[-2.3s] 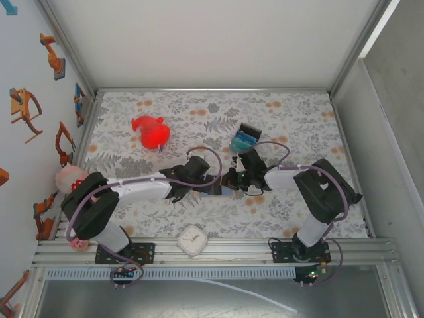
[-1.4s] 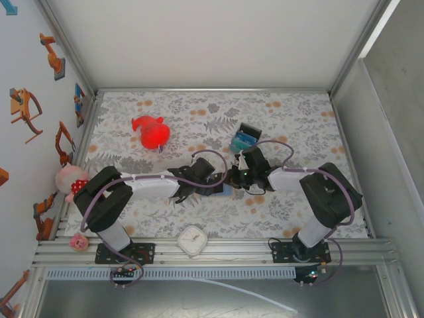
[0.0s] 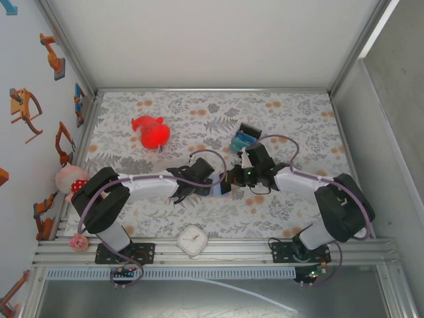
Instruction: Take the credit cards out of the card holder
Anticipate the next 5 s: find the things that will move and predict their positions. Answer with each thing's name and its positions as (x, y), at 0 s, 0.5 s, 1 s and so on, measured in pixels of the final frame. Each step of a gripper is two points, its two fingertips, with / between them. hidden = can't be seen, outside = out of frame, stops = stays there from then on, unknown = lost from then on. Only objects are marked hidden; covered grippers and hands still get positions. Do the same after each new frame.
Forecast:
black credit card: (225, 184) (231, 165) (237, 147) (243, 135) (249, 129) stops
robot's left gripper: (184, 176)/(205, 183) (183, 164)/(205, 170) (174, 154)/(198, 155) (171, 149)/(195, 148) (171, 146)/(195, 145) (172, 144)/(196, 144) stops
robot's right gripper: (226, 179)/(226, 179) (232, 163)/(232, 163) (238, 142)/(238, 142) (242, 132)/(242, 132) (250, 123)/(250, 123) (251, 121)/(251, 121) (251, 123)/(251, 123) (249, 124)/(249, 124) (250, 127)/(250, 127) stops

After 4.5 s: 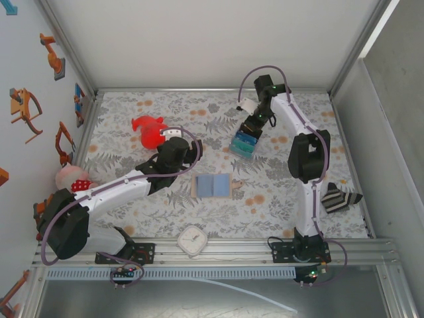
robot's left gripper: (173, 143)/(196, 142) (173, 142)/(196, 142) (165, 144)/(189, 141) (143, 151)/(166, 143) (124, 162)/(147, 151) (121, 162)/(144, 152) (129, 165)/(151, 156) (131, 164)/(154, 156) stops
robot's right gripper: (250, 128)/(251, 126) (250, 128)/(252, 126) (248, 122)/(255, 117) (236, 131)/(246, 126) (215, 157)/(226, 152) (196, 175)/(207, 172) (194, 184)/(207, 182) (196, 187)/(208, 185) (198, 188)/(208, 186) (201, 187)/(208, 186) (207, 183)/(211, 182)

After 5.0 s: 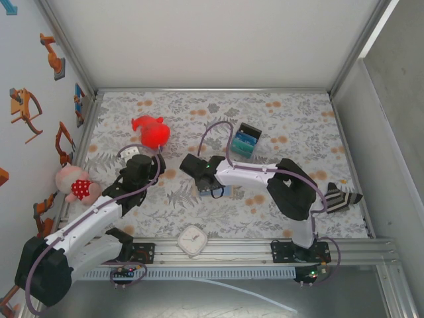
robot's left gripper: (134, 165)/(156, 157) (134, 164)/(156, 156) (131, 161)/(153, 153) (127, 162)/(149, 153) (126, 163)/(149, 153) (126, 163)/(149, 154) (128, 163)/(151, 154) (135, 162)/(158, 156) (152, 164)/(175, 163) (160, 175)/(183, 176) (171, 180)/(193, 183)
robot's right gripper: (207, 183)/(212, 182) (220, 182)/(225, 181) (225, 177)/(231, 177) (201, 186)/(210, 184) (199, 188)/(209, 186) (202, 188)/(209, 187) (211, 185)/(215, 184) (226, 183)/(231, 183) (241, 179)/(243, 179) (235, 173)/(237, 173) (225, 178)/(230, 178)

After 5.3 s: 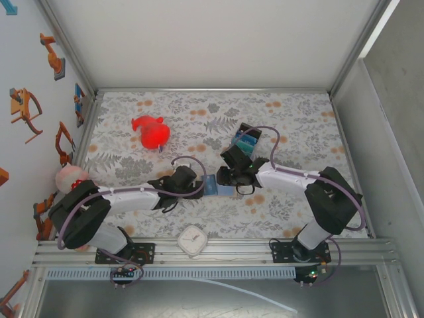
robot's right gripper: (220, 178)/(226, 179) (216, 177)/(220, 178) (216, 180)/(218, 181) (214, 181)/(216, 182) stops

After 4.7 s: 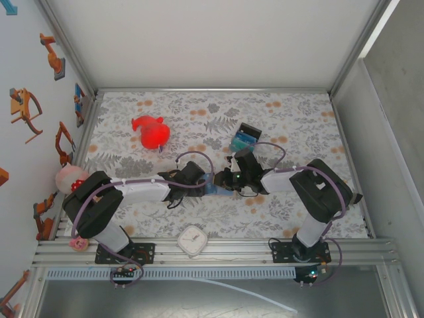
blue credit card: (209, 184) (209, 183) (210, 182) (211, 182) (212, 182) (213, 183) (214, 184) (216, 182) (219, 180) (222, 178) (226, 175)
robot's left gripper: (177, 184)/(199, 186) (177, 184)/(199, 186) (178, 184)/(199, 186) (177, 184)/(199, 186) (177, 183)/(199, 186) (184, 171)/(206, 176) (186, 175)/(207, 181) (186, 175)/(207, 181) (186, 175)/(207, 182) (186, 175)/(207, 181) (180, 174)/(202, 181)
robot's right gripper: (213, 182)/(215, 183) (213, 180)/(215, 181) (215, 179)/(216, 180) (217, 179)/(217, 179) (219, 181)/(219, 181) (220, 182)/(220, 182) (221, 182)/(221, 182) (225, 181)/(225, 181) (218, 175)/(220, 176) (220, 177)/(220, 177) (227, 174)/(227, 174)

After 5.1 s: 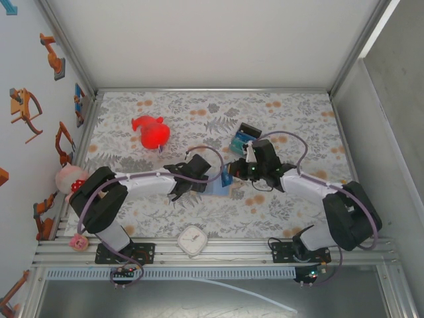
blue credit card: (227, 175) (238, 149) (243, 138) (246, 134) (246, 135) (246, 136) stops
robot's left gripper: (179, 173)/(200, 180) (170, 157)/(193, 163) (162, 156)/(186, 163) (164, 157)/(187, 166) (162, 158)/(185, 167) (158, 157)/(182, 165) (158, 156)/(181, 164) (158, 157)/(181, 164) (157, 157)/(181, 164) (156, 156)/(179, 163) (142, 159)/(167, 159)
robot's right gripper: (228, 170)/(228, 170) (239, 144)/(239, 144) (241, 133)/(241, 133) (244, 128)/(244, 128) (243, 129)/(243, 129) (242, 134)/(242, 134) (243, 134)/(243, 134) (243, 136)/(243, 136) (244, 140)/(245, 139) (252, 128)/(254, 126) (251, 132)/(255, 131)

